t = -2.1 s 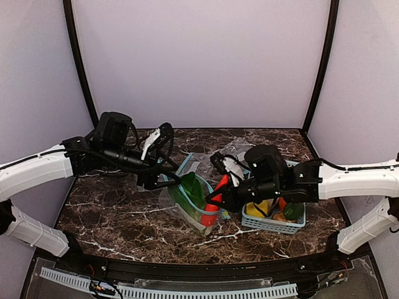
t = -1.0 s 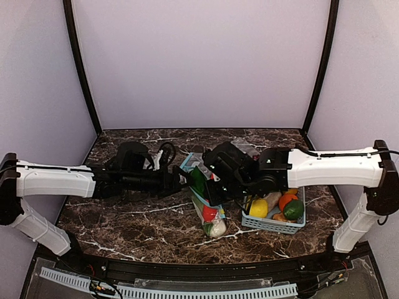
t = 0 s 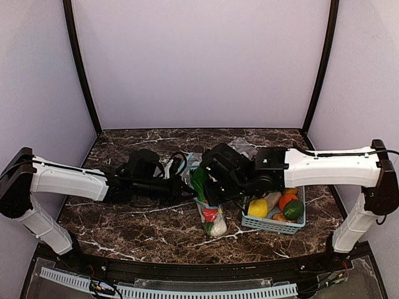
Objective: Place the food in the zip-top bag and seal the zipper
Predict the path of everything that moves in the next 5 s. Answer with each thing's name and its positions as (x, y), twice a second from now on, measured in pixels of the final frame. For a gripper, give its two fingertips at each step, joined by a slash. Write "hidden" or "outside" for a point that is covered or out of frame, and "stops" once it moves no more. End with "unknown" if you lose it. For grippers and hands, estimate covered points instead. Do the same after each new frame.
clear zip-top bag with blue zipper: (209, 206) (209, 206) (211, 207) (212, 208) (210, 213) (209, 215) (206, 217) (203, 218) (200, 219) stops
orange-red toy carrot: (209, 201) (208, 199) (208, 199) (208, 199) (209, 205) (214, 210) (210, 213) (211, 213) (212, 211) (212, 212) (209, 212)
green and white bok choy: (206, 199) (206, 199) (207, 200) (208, 202) (206, 208) (206, 213) (203, 214) stops
robot's right gripper: (205, 194)/(213, 191) (204, 184)/(224, 178) (199, 186)/(212, 181) (196, 184)/(207, 179) (196, 195)/(204, 192) (200, 202)/(206, 199) (200, 207)/(207, 203) (206, 197)/(217, 192) (209, 194)/(221, 191) (209, 194)/(214, 193) (207, 194)/(210, 193)

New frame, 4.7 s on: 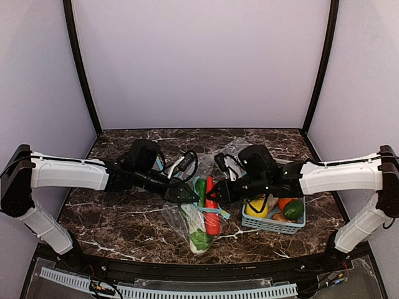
clear zip-top bag with blue zipper: (197, 221) (199, 219) (190, 226) (195, 227) (194, 227) (194, 226) (193, 221) (196, 215) (195, 217) (190, 224) (188, 225)
orange-red toy carrot: (211, 213) (206, 214) (203, 224) (208, 224) (211, 221) (212, 220) (212, 213) (211, 203) (207, 205) (200, 215) (195, 217)
green and white bok choy: (198, 216) (201, 214) (193, 223) (196, 223) (197, 224) (198, 222) (198, 216) (199, 206) (196, 207) (192, 218) (190, 222)
robot's left gripper: (198, 199)/(198, 199) (200, 197)/(200, 197) (205, 205)/(205, 205) (205, 205)/(205, 205) (203, 203)/(203, 203) (203, 202)/(204, 202) (203, 200)/(203, 200) (195, 183)/(196, 183) (188, 198)/(189, 199) (176, 177)/(192, 184) (182, 184)/(200, 188)
robot's right gripper: (208, 196)/(212, 195) (203, 197)/(206, 196) (196, 208)/(199, 208) (203, 212)/(209, 210) (212, 209)/(225, 205) (215, 219)/(230, 217) (218, 219)/(220, 218) (218, 189)/(219, 188) (213, 208)/(214, 208) (205, 212)/(206, 211) (202, 212)/(202, 211)

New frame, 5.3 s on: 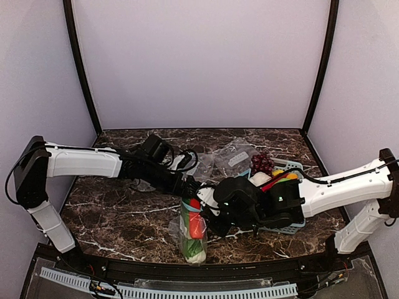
clear zip-top bag with blue zipper: (190, 231) (190, 235) (190, 239) (187, 241) (185, 231) (184, 221) (187, 216) (191, 213) (194, 210) stops
orange-red toy carrot: (196, 222) (195, 226) (193, 230) (188, 233) (186, 223) (183, 217) stops
green and white bok choy: (192, 229) (191, 233) (191, 237) (191, 238) (190, 226) (190, 216) (196, 209) (197, 207) (196, 203) stops
robot's left gripper: (183, 193)/(201, 194) (182, 203)/(198, 203) (186, 206)/(190, 206) (183, 209)/(187, 209) (181, 190)/(184, 191) (180, 188)/(183, 189) (184, 184)/(187, 186) (181, 186)/(189, 192) (170, 183)/(189, 194) (151, 200)/(166, 206) (157, 208)/(162, 209)
robot's right gripper: (201, 214)/(202, 212) (201, 215)/(202, 213) (203, 216)/(204, 215) (203, 200)/(224, 188) (191, 201)/(207, 196) (197, 198)/(197, 198) (196, 190)/(196, 190) stops

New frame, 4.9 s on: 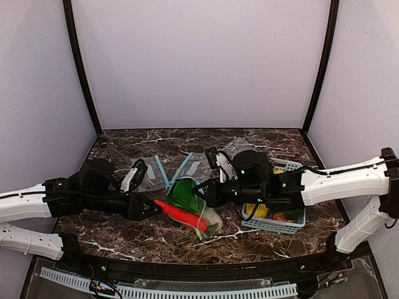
clear zip-top bag with blue zipper: (194, 210) (196, 211) (198, 212) (202, 206) (206, 200) (196, 219) (197, 222) (198, 223) (199, 222) (201, 220) (208, 220)
orange-red toy carrot: (185, 217) (189, 217) (194, 219) (197, 216) (201, 212) (184, 224) (183, 224) (183, 224) (187, 222) (193, 218) (213, 217)
green and white bok choy: (195, 203) (195, 203) (196, 204) (198, 198) (200, 192) (195, 216) (196, 217) (197, 217) (201, 216) (206, 213) (213, 214)
robot's left gripper: (155, 208)/(162, 209) (166, 206)/(169, 206) (174, 207)/(176, 208) (180, 207)/(182, 207) (183, 199)/(186, 198) (177, 193)/(183, 193) (167, 199)/(177, 200) (164, 211)/(173, 209) (173, 212)/(176, 211) (181, 207)/(181, 207) (216, 193)/(216, 193)
robot's right gripper: (194, 189)/(194, 189) (193, 192)/(193, 192) (191, 196)/(192, 196) (190, 200)/(190, 200) (187, 203)/(188, 203) (191, 199)/(191, 199) (197, 198)/(197, 198) (197, 198)/(197, 198) (197, 198)/(197, 198) (210, 194)/(210, 194) (229, 186)/(246, 188)

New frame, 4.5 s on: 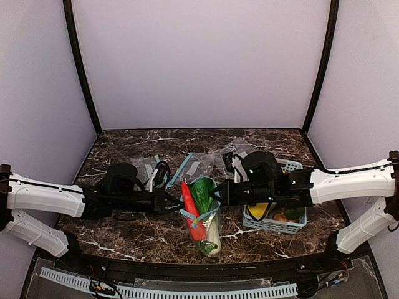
clear zip-top bag with blue zipper: (202, 219) (209, 220) (215, 222) (215, 225) (214, 225) (214, 224) (210, 220) (208, 218) (208, 220) stops
orange-red toy carrot: (194, 217) (215, 217) (231, 219) (232, 227) (231, 227) (231, 226) (231, 220) (230, 218) (229, 220) stops
green and white bok choy: (207, 212) (213, 214) (217, 218) (214, 225) (214, 224) (214, 223) (213, 216) (212, 215) (211, 218) stops
robot's left gripper: (183, 205)/(183, 205) (218, 194)/(218, 194) (222, 197)/(222, 197) (202, 194)/(212, 192) (199, 189)/(209, 188) (199, 201)/(204, 200) (189, 188)/(198, 186) (191, 177)/(198, 174) (198, 180)/(204, 177) (204, 182)/(208, 180) (207, 181)/(208, 181)
robot's right gripper: (211, 193)/(211, 193) (229, 185)/(247, 188) (233, 185)/(246, 188) (222, 197)/(233, 199) (214, 191)/(229, 195) (214, 202)/(219, 203) (208, 192)/(208, 192) (203, 193)/(203, 193) (202, 196)/(202, 195) stops

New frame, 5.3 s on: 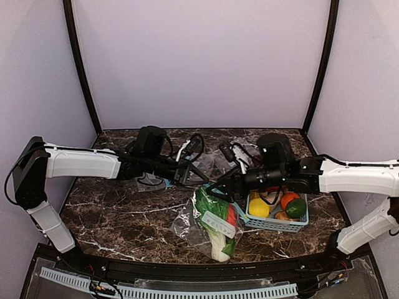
clear zip-top bag with blue zipper: (209, 223) (204, 223) (199, 224) (193, 220) (189, 214) (187, 211) (187, 212) (183, 211) (175, 209) (170, 208) (165, 209)
orange-red toy carrot: (231, 222) (225, 225) (220, 229) (215, 228) (213, 224) (212, 222) (211, 223) (200, 222) (184, 218) (178, 217) (176, 216)
green and white bok choy: (213, 220) (208, 221) (203, 221) (197, 218) (195, 213) (195, 211) (196, 212) (189, 209) (179, 205) (173, 203) (168, 204)
robot's left gripper: (208, 182)/(208, 182) (208, 182)/(208, 182) (210, 183)/(210, 183) (212, 182)/(212, 182) (212, 179)/(212, 179) (210, 181)/(210, 181) (209, 180)/(209, 180) (209, 180)/(209, 180) (208, 179)/(208, 179) (209, 180)/(211, 181) (197, 171)/(210, 178)
robot's right gripper: (207, 191)/(218, 181) (223, 188)/(230, 188) (213, 195)/(213, 195) (200, 205)/(200, 205) (202, 199)/(203, 198) (230, 188)/(238, 186) (234, 206)/(239, 207) (221, 208)/(223, 208) (201, 203)/(203, 203) (197, 197)/(198, 197) (195, 204)/(197, 204)

